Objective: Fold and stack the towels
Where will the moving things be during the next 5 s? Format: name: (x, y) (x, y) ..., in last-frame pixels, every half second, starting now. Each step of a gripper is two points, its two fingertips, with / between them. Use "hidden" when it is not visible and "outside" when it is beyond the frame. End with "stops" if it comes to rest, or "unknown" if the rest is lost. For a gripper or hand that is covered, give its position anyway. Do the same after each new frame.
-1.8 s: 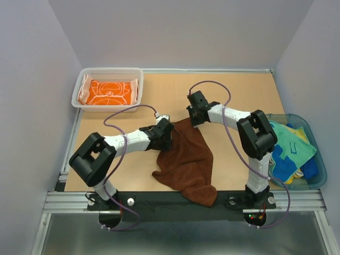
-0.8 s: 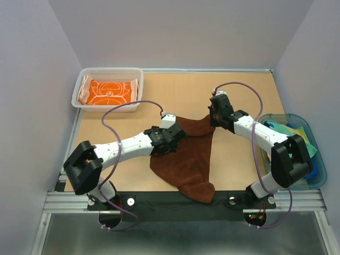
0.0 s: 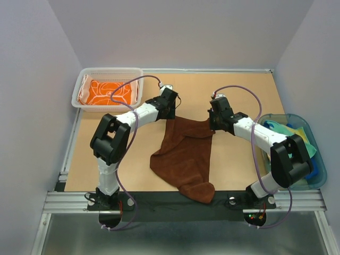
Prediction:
brown towel: (186, 158) (186, 158) (185, 157) (185, 154) (186, 133) (187, 112) (188, 100) (189, 112) (189, 117) (188, 111) (188, 118)
robot's left gripper: (161, 115)/(171, 116) (164, 117)/(172, 118) (168, 117)/(169, 117) (162, 113)/(162, 113) (153, 67)/(153, 67) (143, 51)/(143, 51) (128, 62)/(128, 62) (142, 50)/(142, 50) (155, 65)/(155, 65) (157, 71)/(157, 71) (157, 83)/(157, 83)
robot's right gripper: (212, 125)/(212, 125) (211, 125)/(211, 125) (210, 125)/(210, 125) (211, 113)/(211, 113) (218, 72)/(218, 72) (239, 53)/(239, 53) (254, 61)/(254, 61) (238, 51)/(238, 51) (217, 67)/(217, 67) (215, 78)/(215, 78) (219, 85)/(219, 85)

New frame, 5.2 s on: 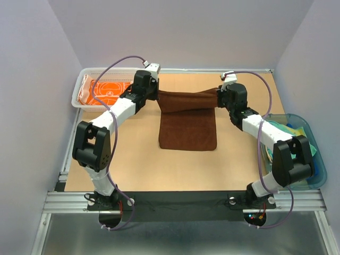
robot's left gripper: (157, 92)/(157, 92) (157, 95)/(157, 95) (159, 102)/(159, 102) (159, 118)/(159, 118) (158, 126)/(158, 126) (161, 127)/(161, 127) (152, 134)/(166, 136) (137, 126)/(152, 126) (126, 122)/(142, 121) stops
robot's right gripper: (219, 95)/(219, 95) (219, 100)/(219, 100) (220, 107)/(220, 107) (216, 129)/(216, 129) (216, 131)/(216, 131) (219, 128)/(219, 128) (215, 131)/(221, 132) (204, 127)/(212, 126) (188, 138)/(197, 133) (187, 142)/(193, 137) (189, 151)/(194, 147)

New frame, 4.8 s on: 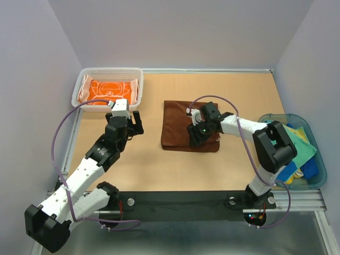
brown towel: (191, 126) (191, 126) (191, 126) (191, 126) (194, 129) (194, 130) (193, 132) (189, 134) (185, 139) stops
robot's left gripper: (124, 121)/(140, 120) (129, 123)/(144, 123) (155, 134)/(165, 135) (164, 145)/(166, 145) (165, 145)/(166, 145) (165, 146)/(166, 146) (164, 149)/(165, 148) (162, 151)/(162, 151) (157, 161)/(158, 161) (156, 135)/(163, 133) (159, 146)/(163, 145)
robot's right gripper: (189, 147)/(194, 143) (193, 156)/(198, 153) (198, 127)/(205, 125) (201, 133)/(207, 131) (208, 144)/(215, 143) (215, 157)/(221, 158) (216, 151)/(220, 153) (213, 151)/(215, 152) (220, 153)/(222, 154) (206, 122)/(209, 123) (202, 115)/(204, 116)

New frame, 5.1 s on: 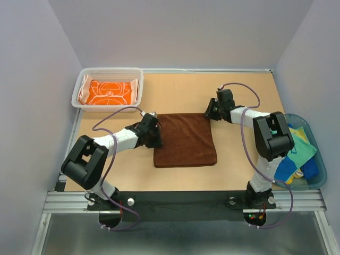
robot's left gripper: (159, 146)/(163, 145) (157, 149)/(162, 148) (148, 126)/(161, 125) (143, 125)/(155, 127) (144, 122)/(156, 125) (144, 119)/(156, 121) (148, 111)/(160, 114) (150, 114)/(159, 116) (152, 114)/(160, 115) (155, 114)/(159, 114) (155, 114)/(158, 114)
robot's right gripper: (203, 116)/(205, 116) (207, 115)/(210, 116) (207, 109)/(212, 108) (202, 115)/(207, 113) (201, 116)/(204, 115) (202, 116)/(204, 115) (206, 115)/(206, 115) (208, 115)/(208, 115) stops

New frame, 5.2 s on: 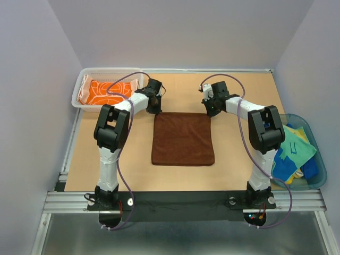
brown towel: (183, 139) (184, 136) (185, 131) (185, 133) (185, 139) (185, 142) stops
robot's left gripper: (157, 114)/(157, 114) (157, 113)/(157, 113) (157, 104)/(157, 104) (156, 113)/(156, 113) (156, 129)/(156, 129) (155, 138)/(155, 138) (156, 141)/(156, 141) (158, 146)/(158, 146) (159, 143)/(159, 143) (154, 147)/(164, 147) (161, 136)/(169, 136)
robot's right gripper: (209, 115)/(209, 115) (212, 112)/(212, 112) (215, 105)/(215, 105) (216, 110)/(216, 110) (216, 123)/(216, 123) (217, 135)/(217, 135) (217, 138)/(217, 138) (218, 140)/(218, 140) (218, 143)/(218, 143) (214, 144)/(218, 144) (205, 136)/(209, 136)

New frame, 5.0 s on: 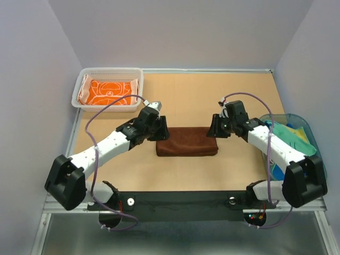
robot's left gripper: (161, 136)/(169, 136) (161, 152)/(164, 152) (164, 152)/(166, 152) (156, 146)/(167, 143) (120, 133)/(136, 127) (113, 131)/(129, 124) (120, 132)/(136, 126) (146, 145)/(157, 137) (161, 150)/(171, 141) (166, 146)/(173, 137) (169, 144)/(169, 144)
robot's right gripper: (205, 136)/(209, 136) (207, 153)/(211, 154) (216, 146)/(219, 148) (211, 136)/(220, 138) (166, 158)/(175, 151) (164, 160)/(169, 155) (167, 157)/(167, 157) (170, 145)/(170, 145) (170, 149)/(170, 149) (169, 150)/(169, 150) (168, 152)/(171, 150)

